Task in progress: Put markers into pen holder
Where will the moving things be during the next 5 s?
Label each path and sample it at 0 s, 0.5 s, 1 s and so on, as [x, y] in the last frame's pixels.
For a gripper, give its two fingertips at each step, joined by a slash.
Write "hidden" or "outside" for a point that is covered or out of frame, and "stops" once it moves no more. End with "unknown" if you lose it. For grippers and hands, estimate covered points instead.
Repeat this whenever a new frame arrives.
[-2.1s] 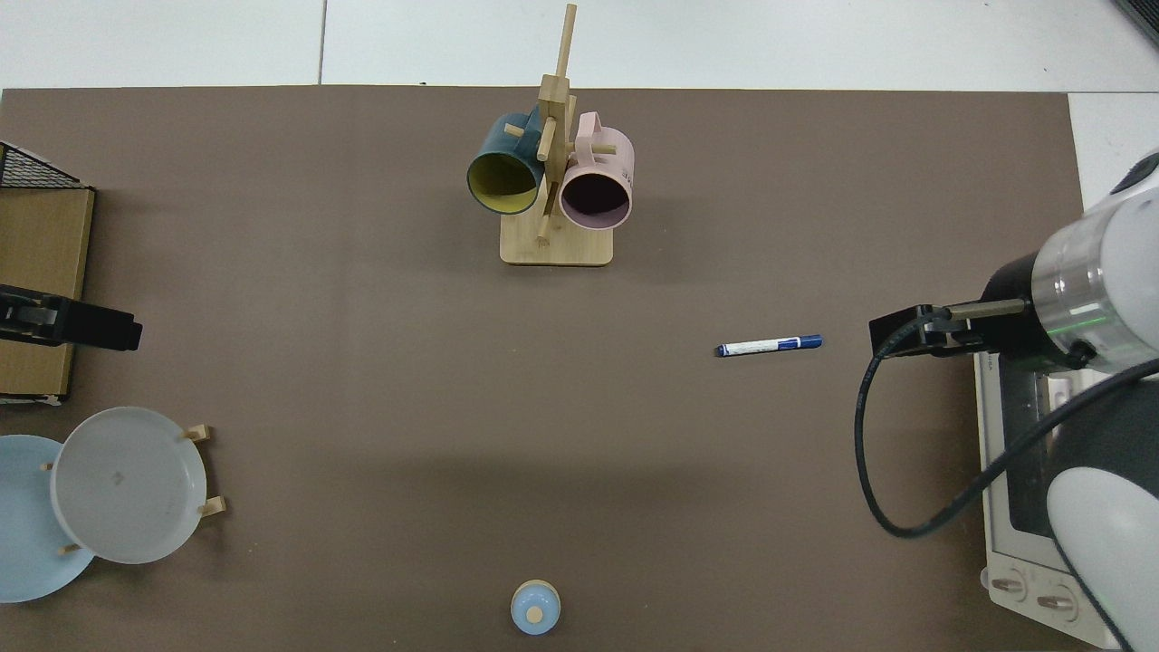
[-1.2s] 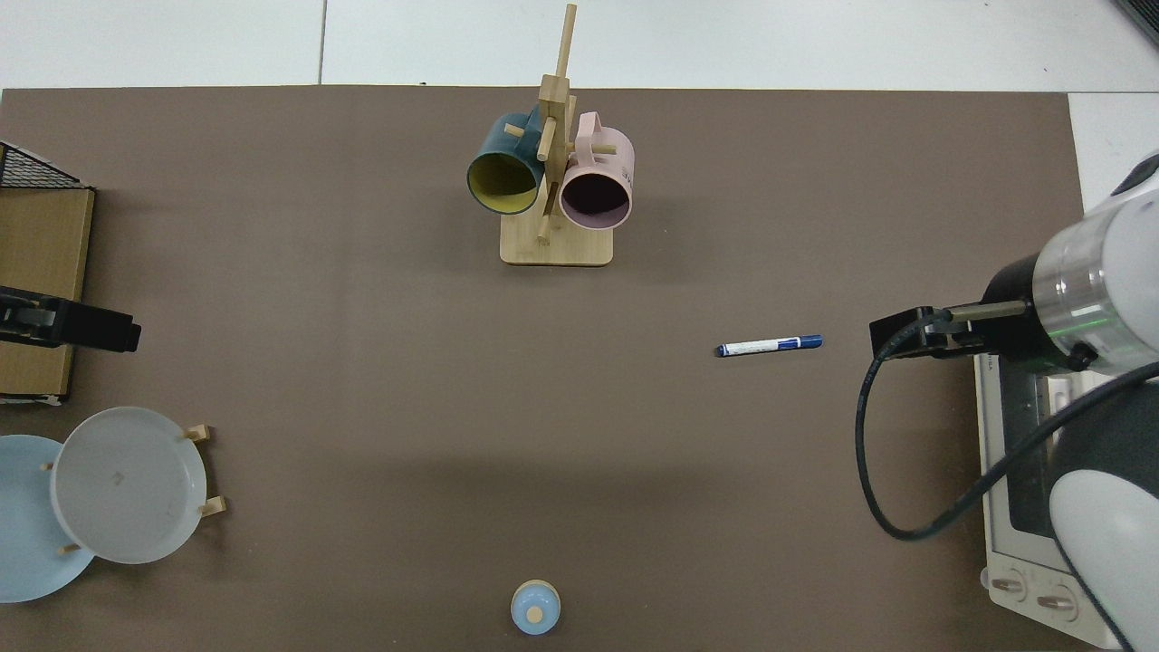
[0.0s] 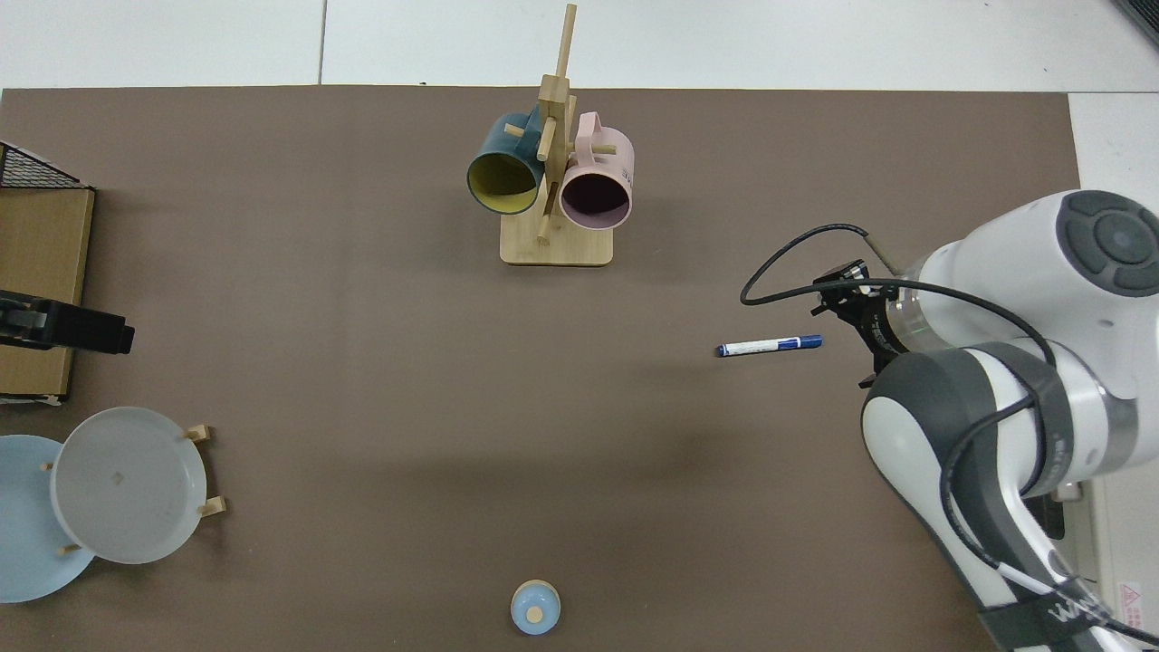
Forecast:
blue and white marker: [768, 346] [768, 346] [768, 346] [768, 346] [768, 346] [768, 346] [768, 341] [786, 339] [816, 339] [841, 340] [823, 346]
left gripper: [134, 331]/[130, 348] [132, 335]/[128, 351] [130, 337]/[127, 353] [130, 337]/[127, 353] [130, 337]/[127, 353] [130, 340]/[127, 356] [130, 340]/[127, 358] [130, 340]/[127, 359] [130, 340]/[127, 359] [122, 342]/[118, 359] [133, 357]/[128, 373]
right gripper: [811, 310]/[860, 382] [786, 307]/[813, 382] [780, 299]/[804, 369] [776, 304]/[796, 365] [784, 332]/[790, 355] [786, 336]/[790, 350] [784, 329]/[788, 345] [799, 326]/[804, 344] [825, 326]/[831, 346] [847, 328]/[854, 348] [828, 334]/[834, 355]

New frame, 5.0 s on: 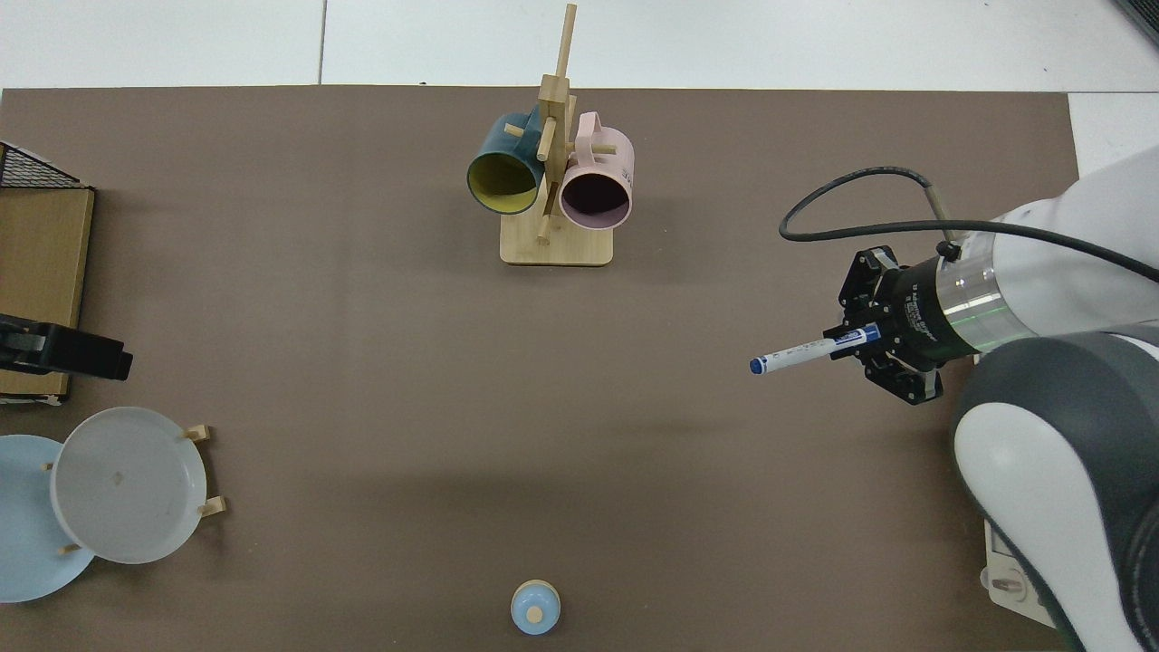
blue and white marker: [824, 346] [732, 374] [636, 382] [617, 385] [598, 395] hidden hidden hidden hidden hidden hidden
left gripper: [132, 357]/[127, 373] [210, 374]/[195, 400] [299, 282]/[344, 369] [423, 304]/[453, 387] [560, 351]/[583, 427] [590, 361]/[608, 427] [589, 377]/[600, 409] [590, 386]/[596, 402] [591, 385]/[597, 401] [593, 385]/[599, 401] [586, 378]/[591, 395]
right gripper: [829, 333]/[835, 355] [741, 360]/[747, 381] [646, 367]/[652, 391] [629, 371]/[634, 394] [611, 380]/[617, 403] [609, 380]/[614, 402] [610, 379]/[615, 401] [610, 379]/[616, 400] [610, 378]/[616, 399] [609, 376]/[615, 399] [604, 363]/[619, 414]

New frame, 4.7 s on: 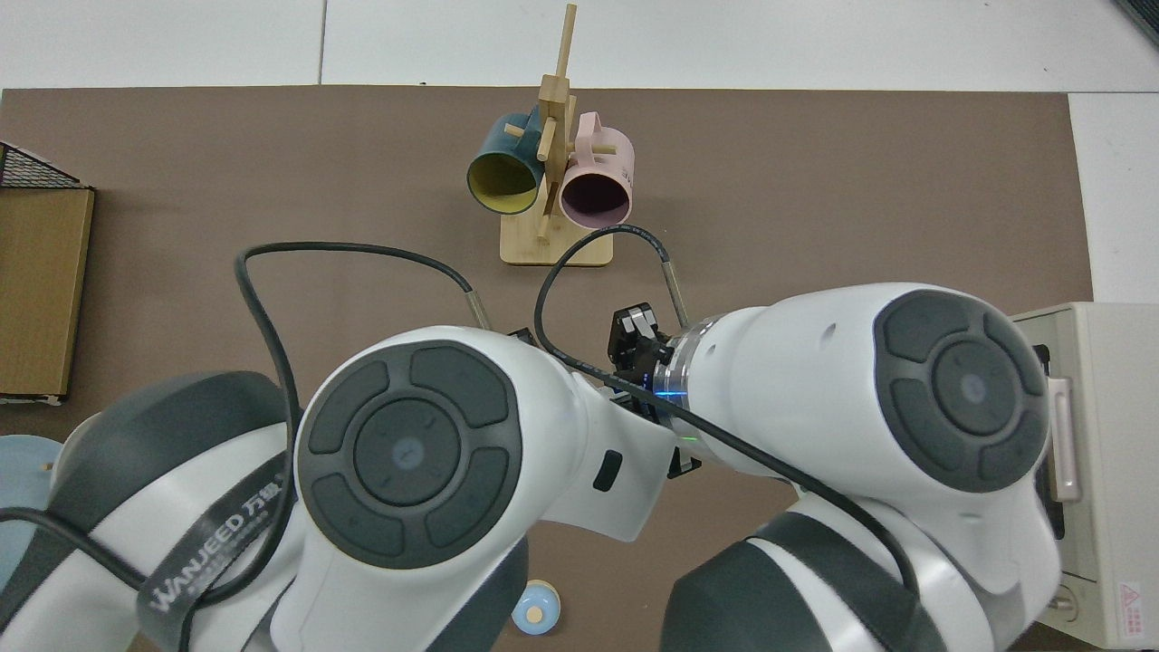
blue and white marker: hidden hidden [556, 344] [418, 281] [291, 249] [59, 218] hidden hidden hidden hidden hidden
left gripper: [594, 386]/[599, 402] [580, 373]/[585, 390] [526, 349]/[532, 365] [384, 286]/[391, 303] [257, 255]/[264, 269] outside outside outside outside outside outside
right gripper: [608, 375]/[614, 400] [601, 355]/[623, 423] [677, 326]/[733, 415] [749, 314]/[764, 340] [788, 312]/[796, 333] [846, 296]/[854, 319] [884, 309]/[890, 335] [904, 327]/[910, 356] [893, 338]/[899, 366] [891, 316]/[896, 344] [883, 294]/[887, 321]

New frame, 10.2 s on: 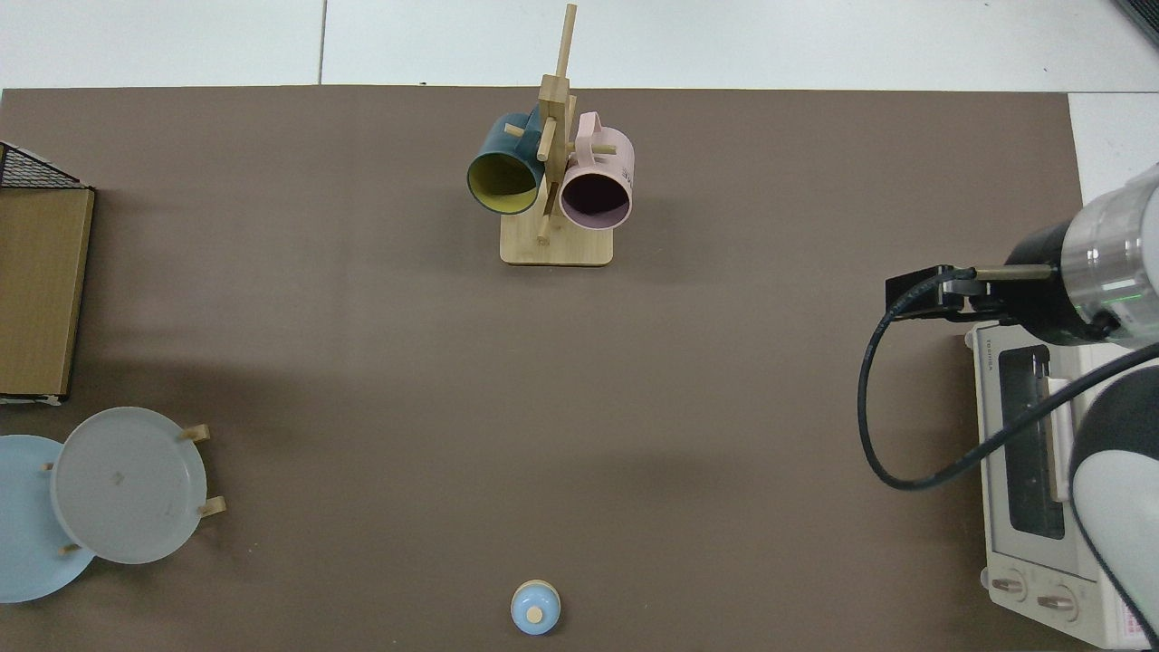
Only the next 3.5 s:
left gripper: outside outside outside [54, 337]/[38, 362] [131, 332]/[116, 359] [146, 339]/[136, 361] [131, 340]/[124, 361] [120, 335]/[116, 354]

